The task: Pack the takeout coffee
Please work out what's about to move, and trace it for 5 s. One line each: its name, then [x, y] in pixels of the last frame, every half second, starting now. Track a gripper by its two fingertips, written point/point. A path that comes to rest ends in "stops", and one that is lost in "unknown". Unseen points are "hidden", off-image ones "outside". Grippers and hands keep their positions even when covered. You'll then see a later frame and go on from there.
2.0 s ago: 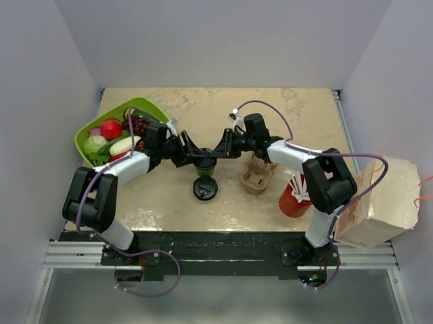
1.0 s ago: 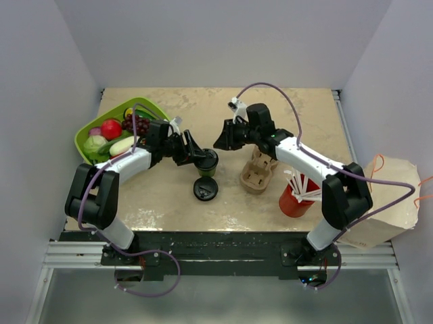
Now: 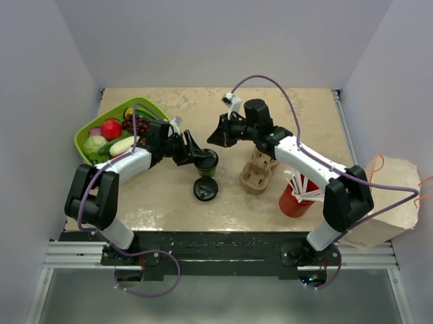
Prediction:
green coffee cup with black lid: [206, 163] [207, 162] [208, 162] [209, 162] [212, 161] stops
robot's left gripper: [196, 161]/[205, 156] [195, 161]/[205, 156] [195, 157]/[209, 153] [188, 147]/[205, 145] [191, 167]/[205, 161] [201, 161]/[207, 157] [202, 151]/[210, 148] [193, 149]/[209, 147] [197, 146]/[211, 143] [204, 148]/[213, 146] [204, 151]/[211, 149]
robot's right gripper: [208, 141]/[208, 141] [210, 157]/[211, 157] [210, 138]/[222, 134] [217, 138]/[230, 134] [211, 156]/[221, 153] [218, 156]/[220, 156] [217, 155]/[229, 155] [236, 119]/[253, 117] [217, 162]/[229, 162] [217, 161]/[226, 164] [215, 158]/[221, 162]

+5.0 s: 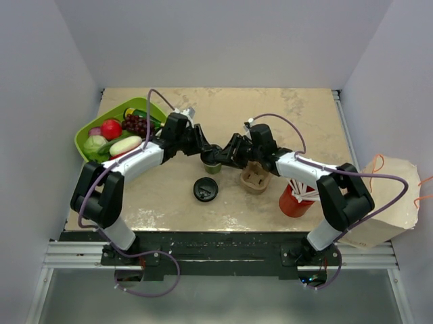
green coffee cup with black lid: [212, 159] [209, 159] [210, 159] [213, 161] [213, 162] [212, 152] [208, 153] [215, 167] [217, 171] [219, 173] [224, 177]
robot's left gripper: [204, 151]/[211, 149] [200, 156]/[206, 153] [200, 157]/[206, 154] [202, 159]/[208, 156] [202, 160]/[210, 156] [201, 149]/[211, 145] [194, 142]/[205, 137] [199, 153]/[212, 149] [174, 147]/[194, 141] [157, 163]/[178, 155] [156, 164]/[178, 156]
robot's right gripper: [215, 158]/[222, 162] [217, 157]/[217, 157] [215, 155]/[221, 156] [219, 153]/[229, 154] [218, 158]/[229, 160] [245, 121]/[265, 123] [258, 132]/[281, 134] [249, 136]/[269, 136] [215, 158]/[218, 139] [217, 170]/[211, 157] [216, 162]/[216, 161]

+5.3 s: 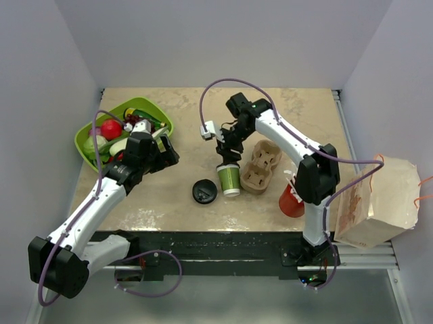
green coffee cup with black lid: [229, 180] [229, 179] [237, 180] [238, 141] [250, 117] [260, 115] stops
robot's left gripper: [156, 164]/[178, 156] [160, 164]/[181, 157] [161, 166]/[182, 159] [159, 165]/[180, 157] [151, 162]/[173, 153] [144, 162]/[166, 153] [138, 157]/[161, 147] [138, 155]/[161, 145] [165, 152]/[186, 147] stops
robot's right gripper: [224, 164]/[222, 153] [226, 170]/[226, 162] [226, 167]/[226, 167] [230, 121]/[230, 121] [251, 105]/[251, 105] [251, 102]/[252, 101] [247, 110]/[251, 107] [233, 105]/[255, 98] [248, 136]/[267, 137] [251, 155]/[264, 154] [257, 154]/[262, 154]

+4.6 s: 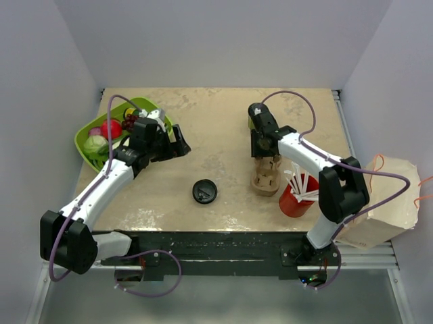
brown pulp cup carrier: [267, 167] [269, 165] [269, 163] [242, 139] [219, 142] [201, 149] stops
paper bag with orange handles: [378, 201] [378, 201] [378, 201] [378, 201] [378, 201] [378, 201] [378, 201] [376, 201] [373, 200] [379, 179] [340, 119]
robot's left gripper: [169, 153]/[190, 149] [168, 153]/[189, 149] [167, 154]/[187, 149] [162, 155]/[183, 150] [150, 160]/[173, 152] [149, 160]/[172, 153] [166, 152]/[186, 146] [172, 154]/[192, 149] [175, 156]/[194, 151] [173, 154]/[193, 149] [170, 153]/[191, 148]
robot's right gripper: [255, 155]/[263, 155] [258, 153]/[261, 153] [261, 148]/[264, 148] [239, 122]/[241, 121] [204, 129]/[205, 128] [200, 126]/[219, 118] [326, 105]/[356, 119] [359, 151]/[383, 165] [372, 165]/[378, 169] [395, 147]/[395, 147] [352, 74]/[352, 74]

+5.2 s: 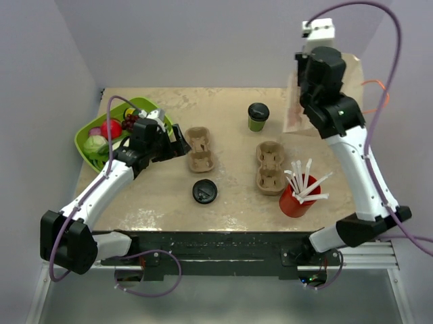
paper bag with orange handles: [323, 97] [261, 108] [241, 115] [233, 122] [226, 120] [227, 115] [232, 114] [239, 115] stops
robot's left gripper: [170, 153]/[190, 148] [166, 155]/[187, 149] [165, 161]/[186, 154] [168, 166]/[188, 159] [167, 166]/[187, 158] [165, 165]/[185, 158] [169, 163]/[188, 155] [172, 161]/[191, 153] [152, 159]/[172, 149] [129, 165]/[148, 151] [132, 167]/[152, 153]
robot's right gripper: [313, 62]/[313, 62] [246, 72]/[247, 72] [229, 92]/[229, 92] [218, 100]/[218, 100] [203, 103]/[203, 103] [194, 97]/[194, 97] [198, 92]/[212, 90] [214, 73]/[239, 68] [189, 121]/[208, 104] [180, 166]/[192, 159] [189, 155]/[196, 141]

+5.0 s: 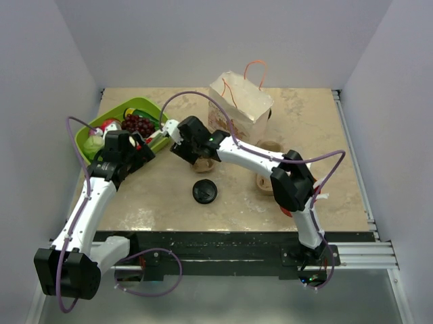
brown pulp cup carrier: [201, 149] [201, 149] [200, 149] [199, 150] [188, 130] [221, 80] [232, 74] [229, 78] [224, 80] [212, 82] [204, 86]
paper bag with orange handles: [239, 115] [239, 115] [239, 115] [239, 115] [239, 115] [239, 115] [239, 115] [233, 116] [216, 118] [213, 124] [214, 126]
robot's left gripper: [132, 167]/[152, 153] [134, 166]/[154, 153] [134, 166]/[154, 154] [134, 167]/[155, 155] [134, 159]/[154, 146] [163, 83]/[182, 75] [213, 76]/[230, 82] [212, 87]/[213, 87] [188, 107]/[189, 107] [182, 117]/[186, 115] [176, 115]/[186, 110]
robot's right gripper: [188, 156]/[195, 142] [199, 159]/[195, 143] [198, 160]/[194, 145] [196, 152]/[195, 146] [183, 119]/[186, 111] [224, 70]/[232, 67] [240, 66]/[249, 66] [231, 74]/[240, 74] [225, 78]/[233, 77] [214, 73]/[222, 72] [206, 86]/[213, 85]

